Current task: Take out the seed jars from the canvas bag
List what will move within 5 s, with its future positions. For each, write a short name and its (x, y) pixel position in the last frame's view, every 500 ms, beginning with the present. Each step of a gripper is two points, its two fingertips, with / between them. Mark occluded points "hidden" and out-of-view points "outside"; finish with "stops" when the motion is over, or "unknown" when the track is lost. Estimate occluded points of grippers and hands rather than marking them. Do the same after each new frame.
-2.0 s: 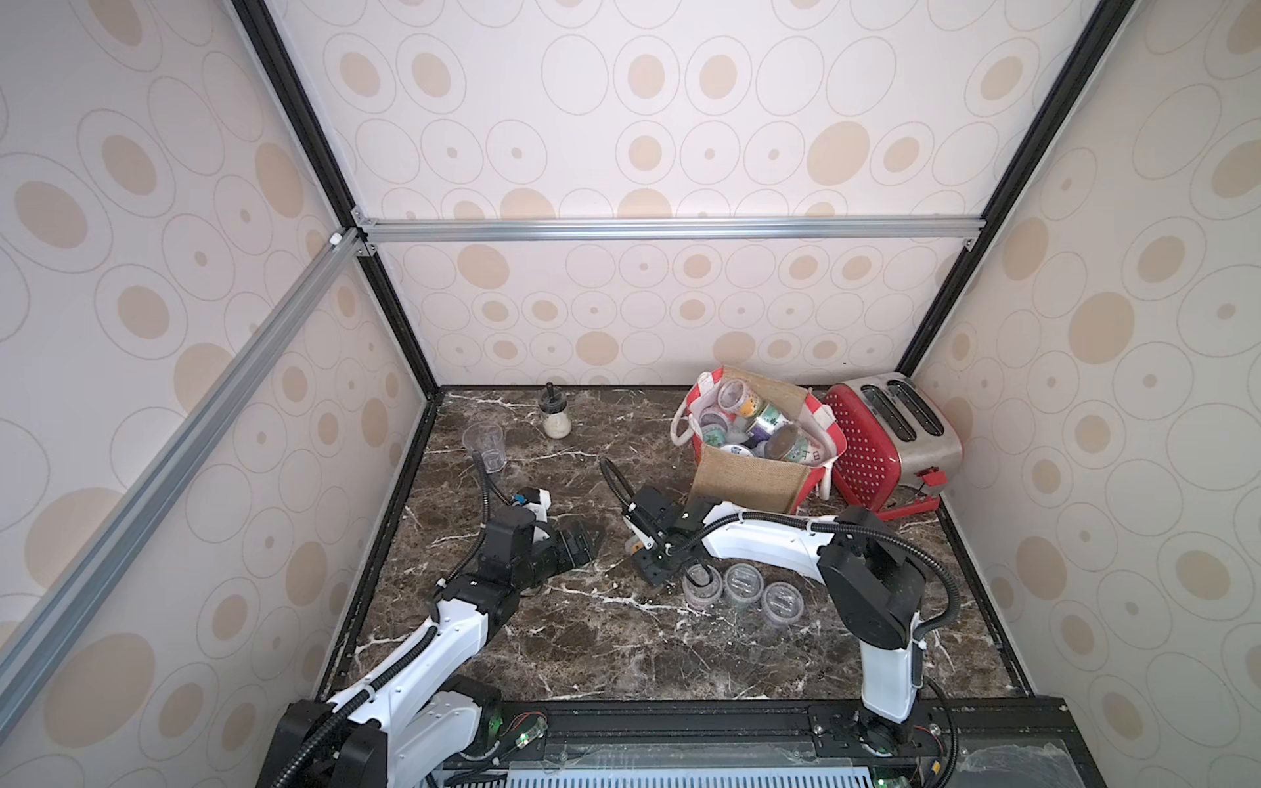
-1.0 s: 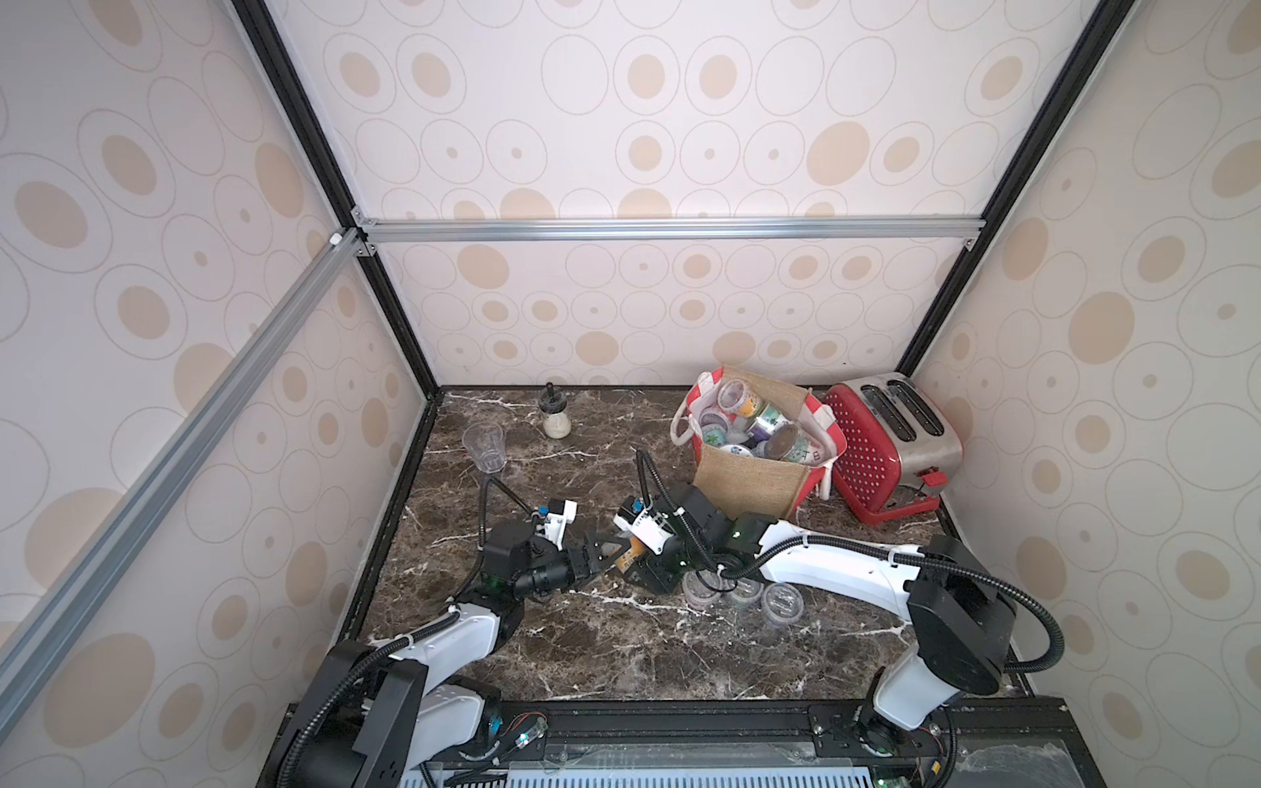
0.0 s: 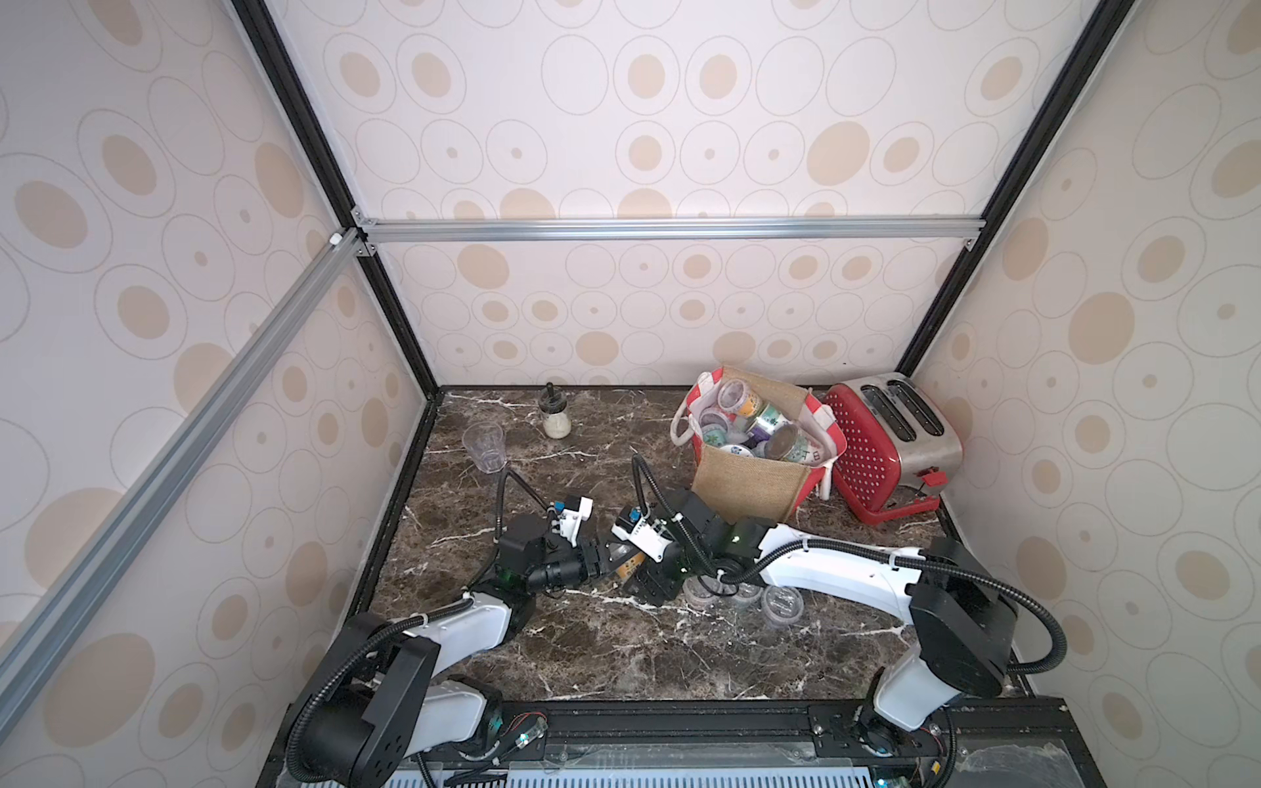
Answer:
clear seed jar with orange label: (625, 563) (642, 562) (656, 565) (653, 579) stops
clear seed jar with orange label: (739, 400) (739, 400) (739, 400) (739, 400) (739, 400) (739, 400) (740, 400) (741, 401) (743, 402) (773, 412) (816, 486)
robot's left gripper: (628, 558)/(641, 548) (643, 547)/(670, 548) (646, 565)/(678, 574) (636, 563)/(682, 576) (640, 517)/(690, 531) (638, 519)/(688, 534) (637, 520)/(686, 534) (637, 519)/(687, 534) (633, 512)/(683, 526) (620, 504)/(672, 515) (618, 505)/(669, 516)
robot's right gripper: (625, 589)/(645, 558) (676, 533)/(715, 504) (701, 516)/(747, 497) (715, 466)/(758, 459) (737, 415)/(769, 415) (729, 403)/(769, 403) (725, 391)/(765, 396) (712, 395)/(747, 403) (719, 395)/(745, 403) (743, 392)/(770, 402) (830, 472)/(853, 489)

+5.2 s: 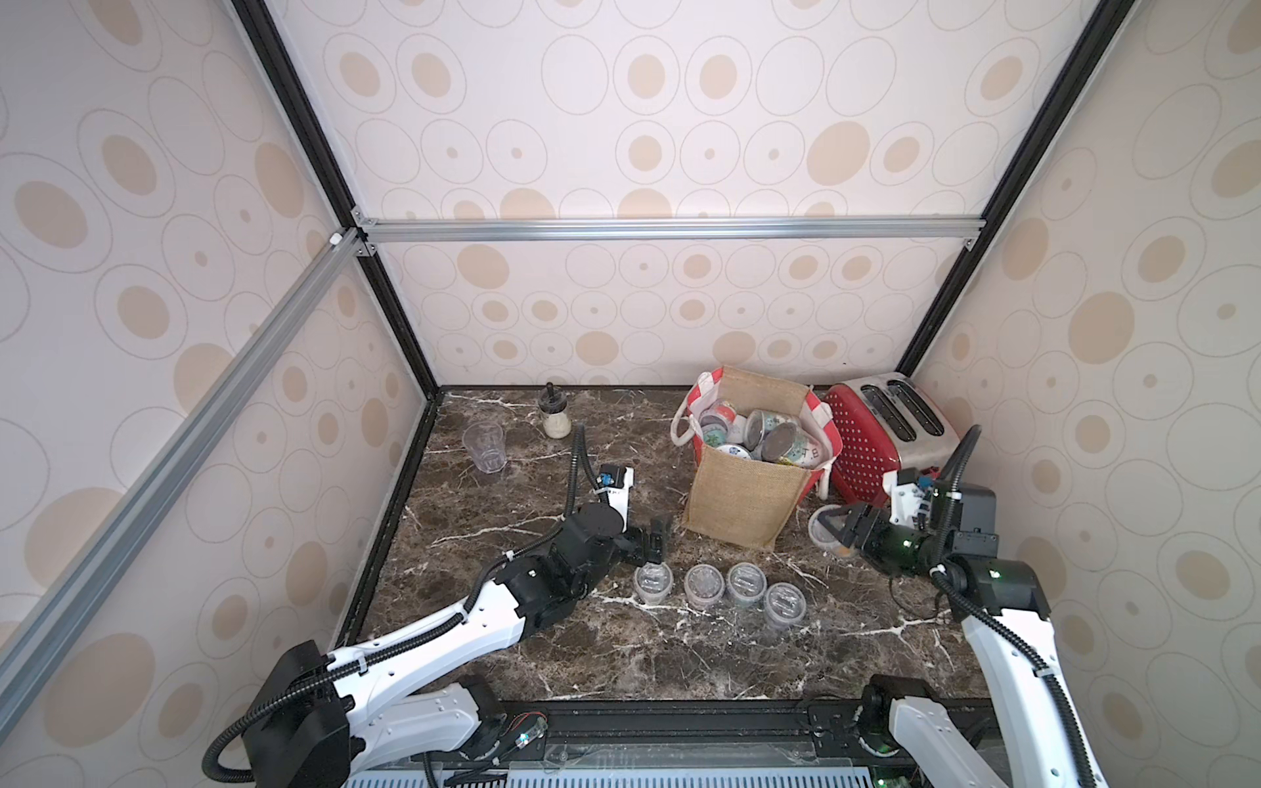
clear seed jar with orange label: (832, 528) (818, 579) (808, 569) (812, 571) (821, 582) (825, 586) (822, 584) (820, 582) (794, 558) (797, 553) (803, 553)
robot's right gripper: (822, 516)/(846, 535) (807, 566)/(830, 590) (797, 553)/(817, 577) (804, 552)/(831, 579) (809, 561)/(846, 595) (814, 569)/(857, 602) (814, 571)/(850, 590) (813, 568)/(847, 587) (790, 537)/(815, 558) (795, 533)/(813, 557) (804, 536)/(820, 564)

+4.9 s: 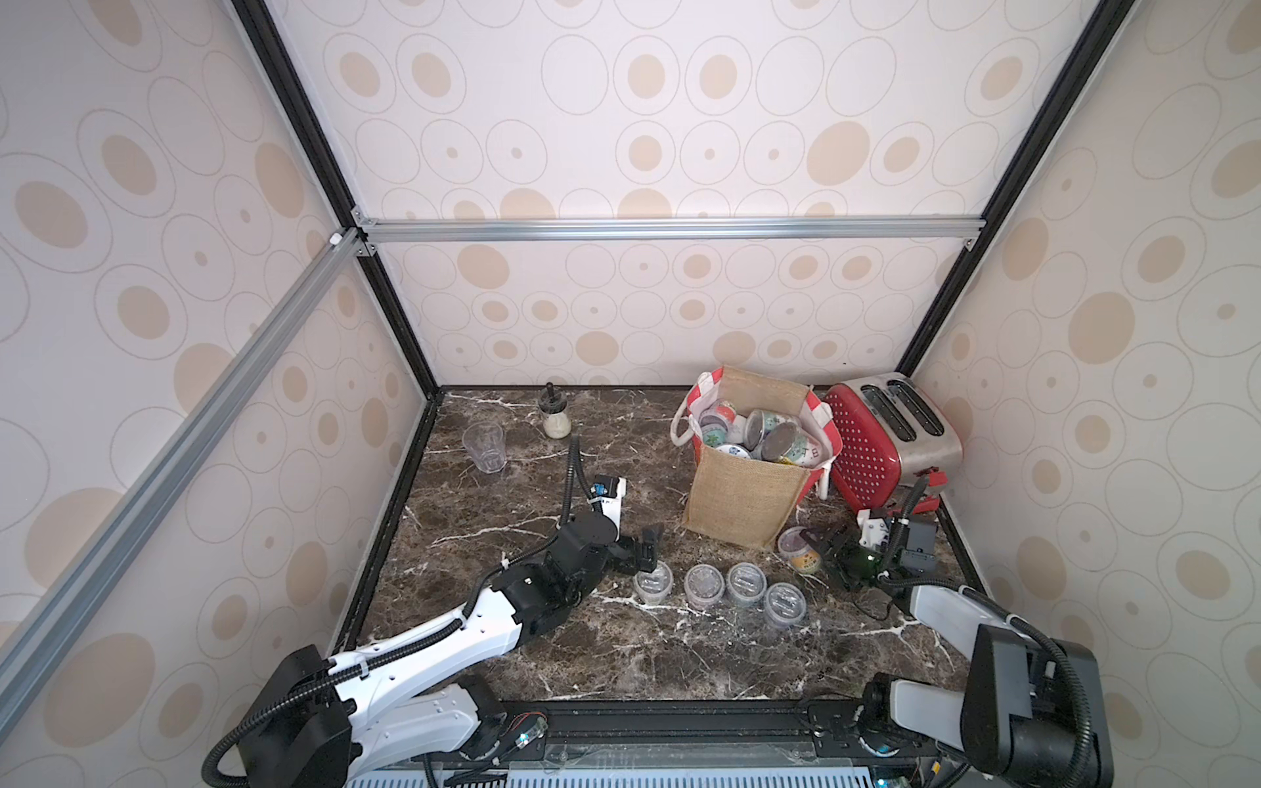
robot's left gripper: (610, 515)/(660, 526) (611, 513)/(662, 523) (617, 495)/(669, 505) (656, 449)/(709, 462) (669, 448)/(719, 459) (657, 461)/(708, 471) (677, 430)/(727, 437) (662, 416)/(712, 420) (647, 452)/(699, 458) stops
robot's right gripper: (803, 535)/(818, 560) (811, 544)/(830, 578) (835, 513)/(860, 545) (786, 411)/(822, 425) (769, 430)/(811, 435) (743, 450)/(785, 450) (726, 478)/(755, 479) (705, 484)/(737, 481) (750, 457)/(801, 440) (761, 478)/(807, 449) (758, 476)/(801, 448)

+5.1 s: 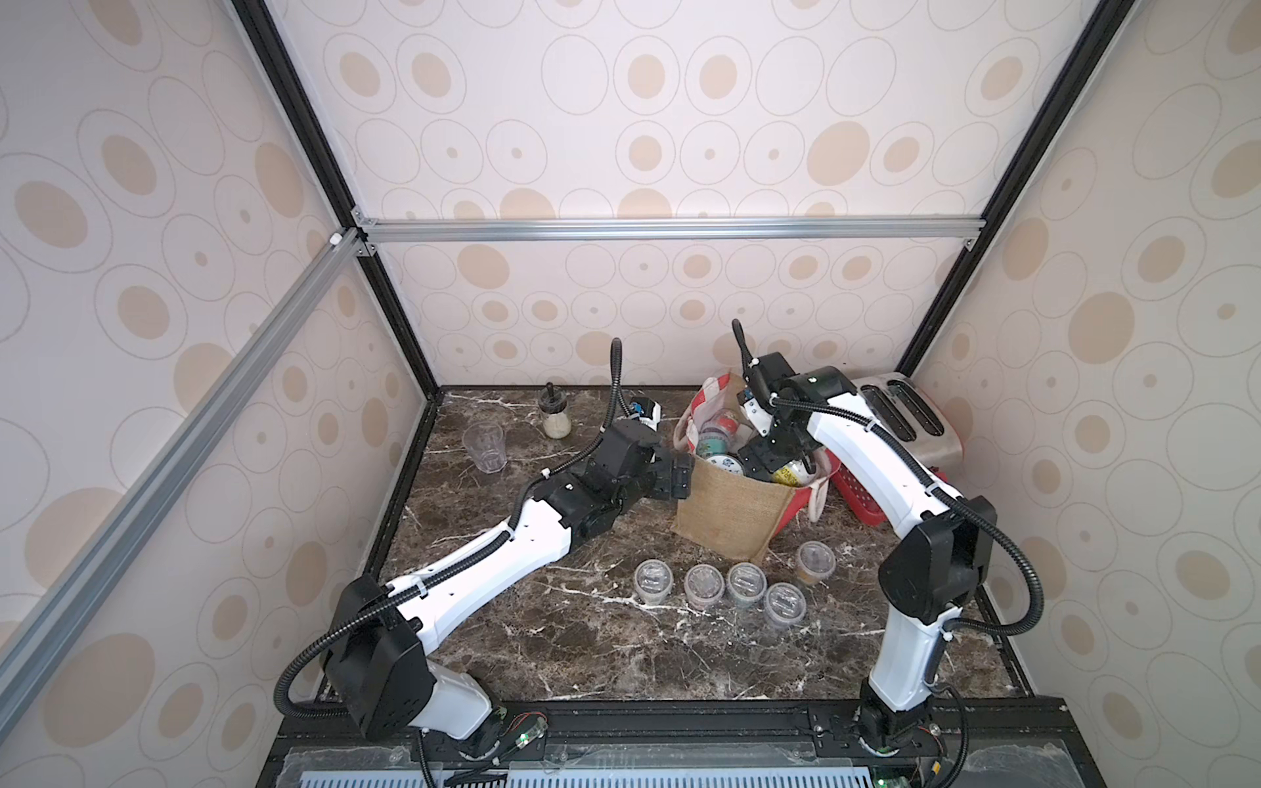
seed jar with yellow label: (784, 467) (784, 465) (765, 447) (747, 429) (729, 411) (724, 400) (711, 400) (699, 403) (691, 410) (684, 413) (678, 415)
robot's left gripper: (640, 456)/(692, 462) (637, 457)/(690, 463) (627, 459)/(680, 465) (629, 454)/(680, 462) (660, 438)/(703, 450) (685, 439)/(724, 453) (685, 423)/(720, 437) (671, 414)/(706, 426) (663, 408)/(695, 423) (668, 420)/(695, 431) (671, 421)/(695, 431)
robot's right gripper: (758, 474)/(802, 447) (761, 464)/(801, 445) (762, 430)/(806, 423) (751, 394)/(783, 409) (735, 381)/(746, 411) (734, 372)/(733, 405) (724, 370)/(719, 404) (710, 376)/(705, 409) (703, 383)/(699, 416) (694, 387)/(691, 421) (694, 388)/(692, 422)

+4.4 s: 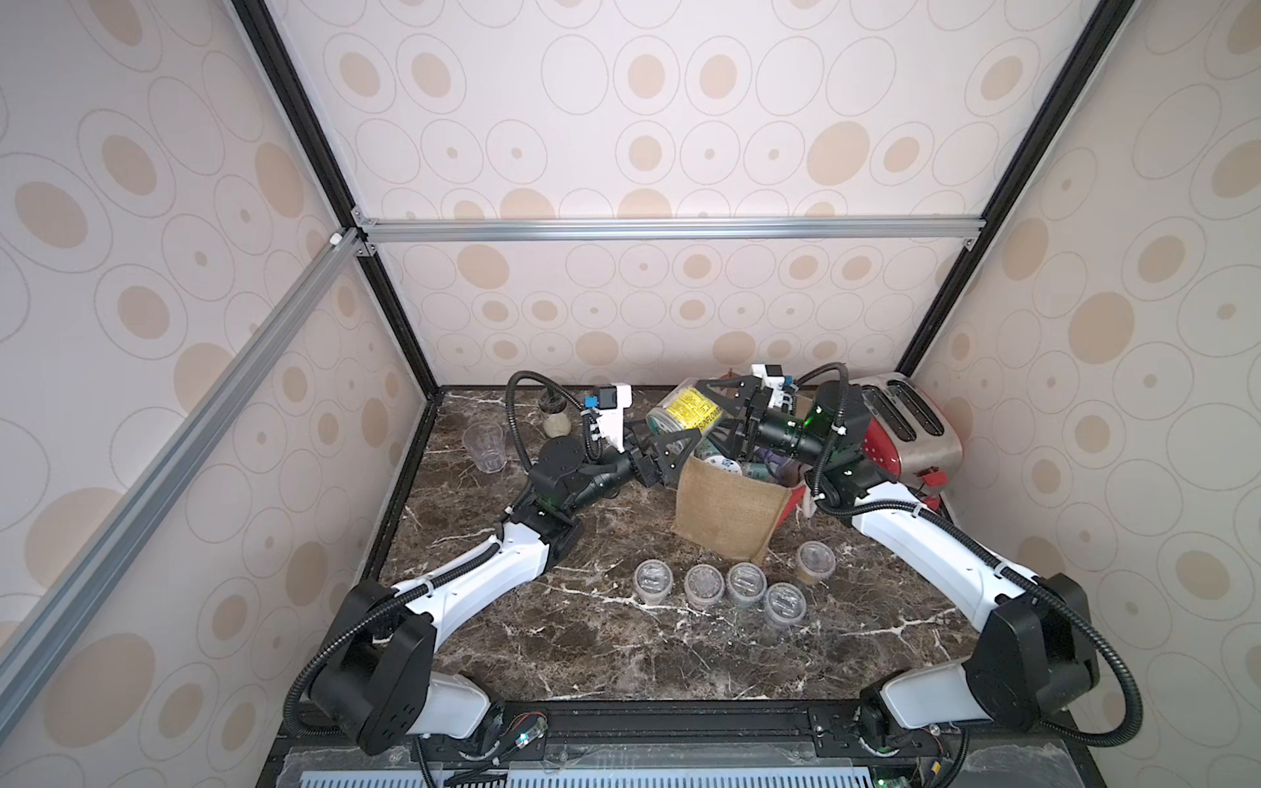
seed jar with yellow label: (686, 412) (680, 415) (674, 418) (613, 460) (574, 484) (558, 486) (552, 487) stops
seed jar with green and orange label: (723, 469) (723, 469) (723, 469) (723, 469) (723, 469) (723, 469) (723, 469) (723, 469) (727, 465) (727, 448) (731, 443)
robot's left gripper: (667, 418)/(696, 432) (671, 421)/(695, 431) (659, 430)/(687, 435) (592, 467)/(635, 466) (548, 487)/(591, 488) (526, 493)/(571, 494) (522, 475)/(572, 474) (634, 467)/(670, 473) (675, 494)/(701, 499) (663, 427)/(689, 430) (667, 413)/(712, 421)
robot's right gripper: (697, 386)/(693, 420) (694, 387)/(691, 421) (696, 400)/(702, 437) (726, 413)/(752, 436) (741, 441)/(784, 450) (736, 447)/(781, 451) (739, 449)/(785, 451) (766, 441)/(803, 446) (766, 448)/(796, 452) (714, 472)/(740, 473) (754, 424)/(794, 427)

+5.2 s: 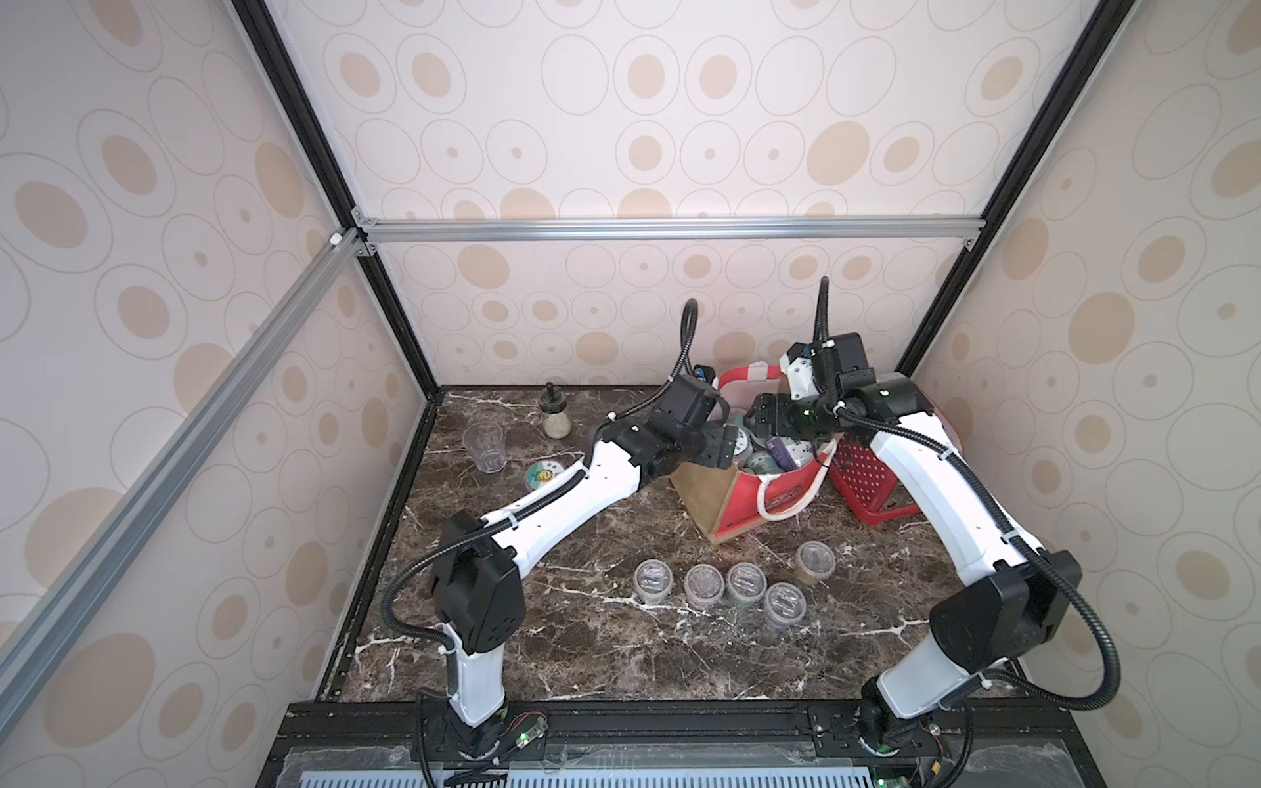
seed jar with green and orange label: (733, 443) (737, 454) (737, 456) (737, 457) (737, 456) (742, 432) (750, 400) (710, 417) (619, 482) (589, 500) (587, 500)
robot's left gripper: (684, 428)/(730, 439) (685, 464)/(728, 477) (684, 465)/(715, 472) (687, 467)/(707, 471) (682, 465)/(711, 471) (662, 452)/(716, 462) (620, 444)/(677, 450) (538, 449)/(594, 443) (502, 469)/(557, 456) (504, 473)/(558, 460) (515, 475)/(567, 463)
robot's right gripper: (745, 421)/(787, 425) (731, 431)/(775, 436) (710, 445)/(755, 443) (703, 456)/(747, 449) (706, 451)/(744, 445) (720, 431)/(761, 425) (737, 406)/(783, 401) (668, 438)/(708, 416) (595, 503)/(629, 478) (570, 505)/(603, 482) (576, 486)/(618, 459)

